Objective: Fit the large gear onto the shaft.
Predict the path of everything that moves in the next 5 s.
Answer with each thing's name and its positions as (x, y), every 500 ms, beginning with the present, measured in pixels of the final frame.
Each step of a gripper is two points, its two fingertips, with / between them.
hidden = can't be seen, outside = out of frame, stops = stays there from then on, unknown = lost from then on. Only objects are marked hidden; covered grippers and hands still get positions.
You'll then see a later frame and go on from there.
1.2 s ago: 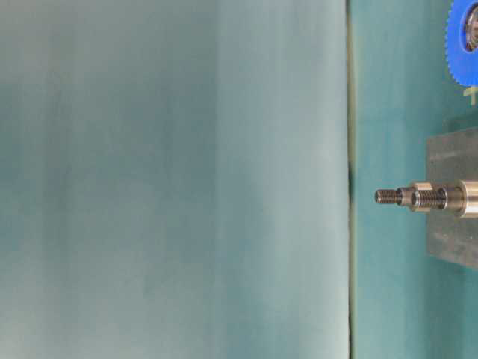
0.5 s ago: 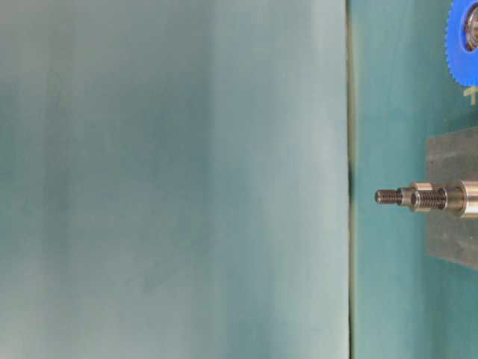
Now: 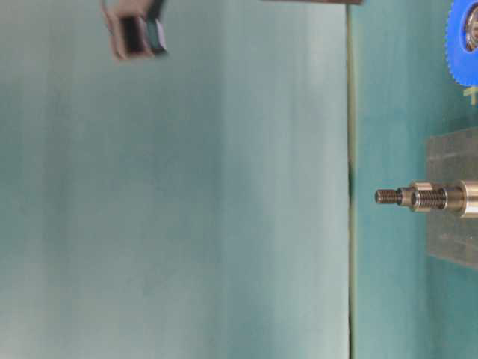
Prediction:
large blue gear: (477, 29) (477, 29) (477, 29) (477, 29) (477, 29) (477, 29) (477, 29) (477, 29) (448, 48) (379, 113) (354, 168)
black robot gripper: (363, 2)/(360, 0) (431, 10)/(427, 5) (470, 26)/(466, 19) (476, 35)/(472, 28) (477, 37)/(474, 30) (477, 26)/(475, 19) (477, 25)/(475, 18) (477, 27)/(476, 19) (440, 47)/(437, 39) (367, 112)/(364, 105) (344, 166)/(341, 159)

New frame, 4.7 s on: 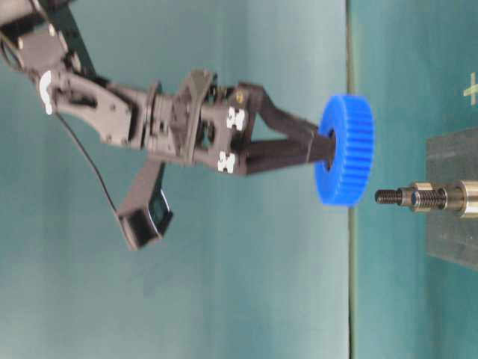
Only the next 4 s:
large blue gear: (344, 150) (361, 181) (373, 196) (376, 194) (398, 197) stops
black robot gripper: (333, 149)/(331, 141) (351, 179)/(348, 172) (364, 194)/(361, 187) (366, 193)/(362, 186) (370, 194)/(360, 180) (365, 195)/(357, 179) (386, 187)/(374, 172) (325, 174)/(319, 163) (264, 162)/(263, 154)

